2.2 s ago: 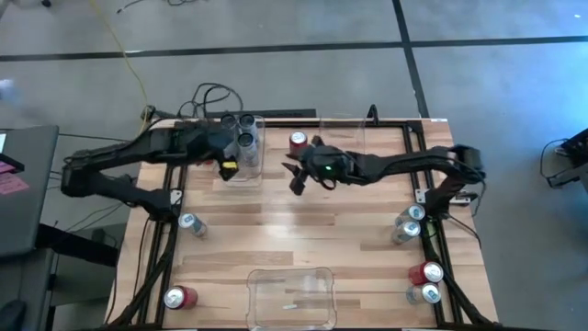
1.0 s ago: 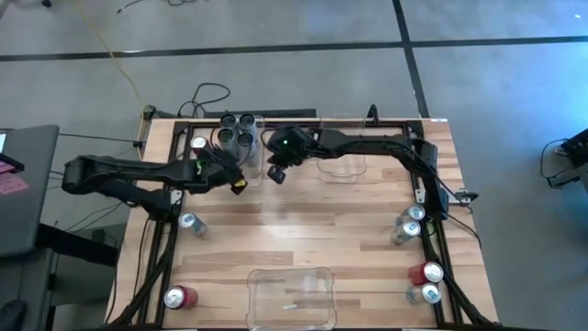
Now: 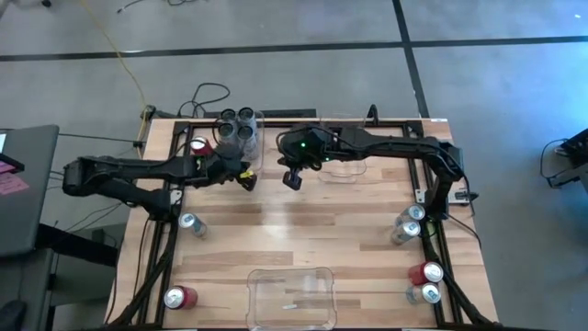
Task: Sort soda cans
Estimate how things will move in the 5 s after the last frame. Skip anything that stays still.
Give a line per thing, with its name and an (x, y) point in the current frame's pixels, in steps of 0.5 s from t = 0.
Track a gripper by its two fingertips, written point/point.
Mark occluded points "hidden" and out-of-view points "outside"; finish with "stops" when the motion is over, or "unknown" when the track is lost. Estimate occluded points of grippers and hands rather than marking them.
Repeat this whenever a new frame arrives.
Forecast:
robot's left gripper: (251, 163)/(251, 163) (253, 161)/(253, 161) (251, 158)/(251, 158) (250, 154)/(250, 154) (249, 151)/(249, 151) (246, 148)/(246, 148) (246, 150)/(246, 150) (230, 148)/(231, 148) (237, 148)/(237, 148) (238, 162)/(240, 166) (241, 156)/(243, 163)
robot's right gripper: (278, 162)/(279, 162) (281, 160)/(281, 159) (282, 160)/(282, 160) (282, 160)/(282, 160) (282, 160)/(282, 160) (282, 160)/(282, 160) (282, 160)/(282, 160) (282, 159)/(282, 159) (302, 154)/(302, 154) (337, 143)/(338, 140) (371, 176)/(373, 174)

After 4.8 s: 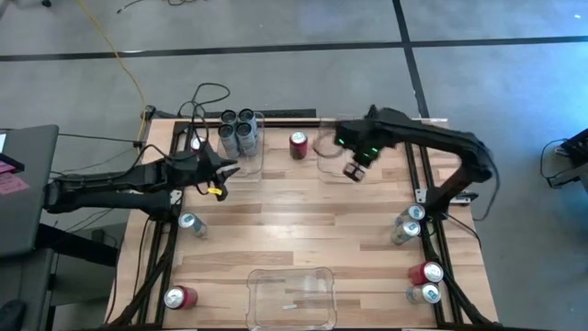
robot's right gripper: (361, 162)/(363, 159) (378, 175)/(380, 173) (395, 191)/(403, 188) (395, 196)/(412, 190) (402, 223)/(416, 212) (407, 234)/(424, 226) (404, 232)/(422, 226) (401, 237)/(424, 227) (398, 233)/(424, 229) (388, 230)/(408, 228) (385, 230)/(399, 228)

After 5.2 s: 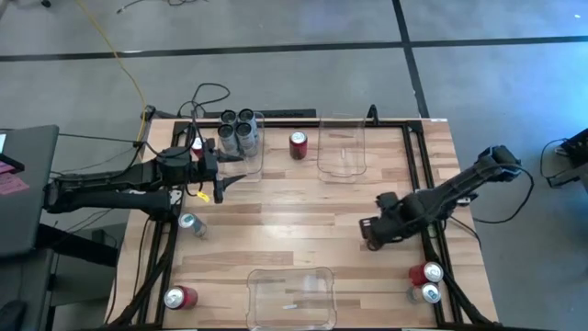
robot's left gripper: (244, 160)/(246, 175) (243, 159)/(246, 174) (243, 158)/(246, 173) (243, 157)/(246, 172) (241, 155)/(245, 170) (241, 156)/(244, 171) (231, 146)/(238, 158) (233, 157)/(239, 169) (232, 160)/(238, 171) (232, 155)/(239, 167) (233, 147)/(240, 160)
robot's right gripper: (373, 228)/(387, 225) (344, 203)/(356, 196) (333, 146)/(346, 139) (335, 116)/(347, 110) (324, 126)/(335, 119) (320, 127)/(335, 118) (323, 120)/(340, 109) (319, 115)/(338, 102) (321, 126)/(339, 111) (340, 157)/(358, 141) (349, 201)/(368, 186)

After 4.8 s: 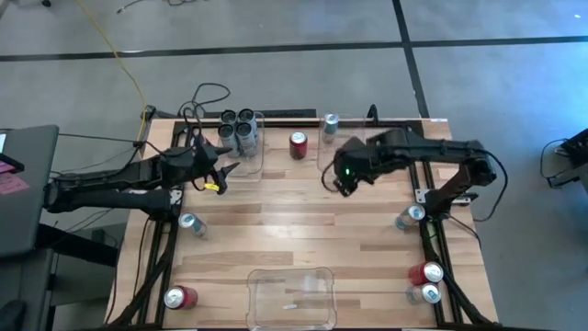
robot's right gripper: (345, 181)/(363, 165) (357, 225)/(376, 209) (354, 247)/(368, 227) (368, 231)/(382, 211) (380, 237)/(394, 217) (378, 206)/(394, 189) (394, 208)/(412, 196) (404, 218)/(423, 205) (402, 223)/(420, 211) (395, 221)/(407, 215) (372, 216)/(384, 208)

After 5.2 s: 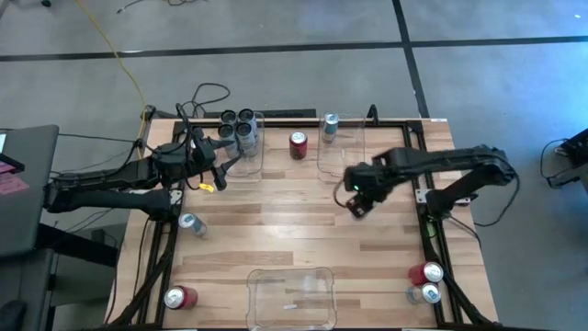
robot's right gripper: (361, 207)/(372, 198) (344, 163)/(355, 153) (348, 122)/(359, 115) (344, 124)/(354, 116) (343, 125)/(353, 117) (341, 127)/(352, 118) (342, 132)/(352, 123) (341, 129)/(351, 119) (344, 126)/(355, 116) (343, 125)/(357, 113) (336, 116)/(353, 104)

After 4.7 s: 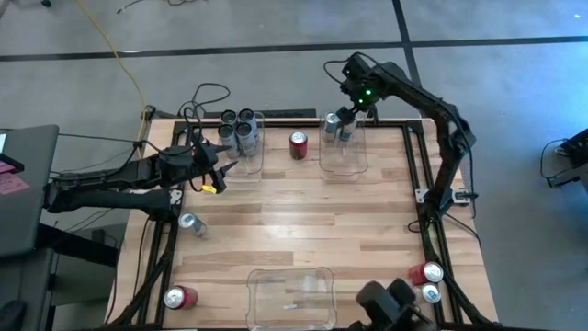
robot's left gripper: (232, 147)/(238, 161) (228, 151)/(234, 164) (221, 167)/(227, 179) (203, 205)/(207, 213) (183, 206)/(191, 218) (184, 207)/(194, 223) (184, 201)/(194, 217) (183, 202)/(193, 218) (185, 205)/(194, 223) stops
robot's right gripper: (343, 120)/(358, 107) (325, 128)/(340, 114) (292, 169)/(299, 147) (292, 173)/(298, 149) (293, 167)/(299, 143) (293, 168)/(300, 144) (293, 168)/(300, 144) (294, 171)/(300, 147) stops

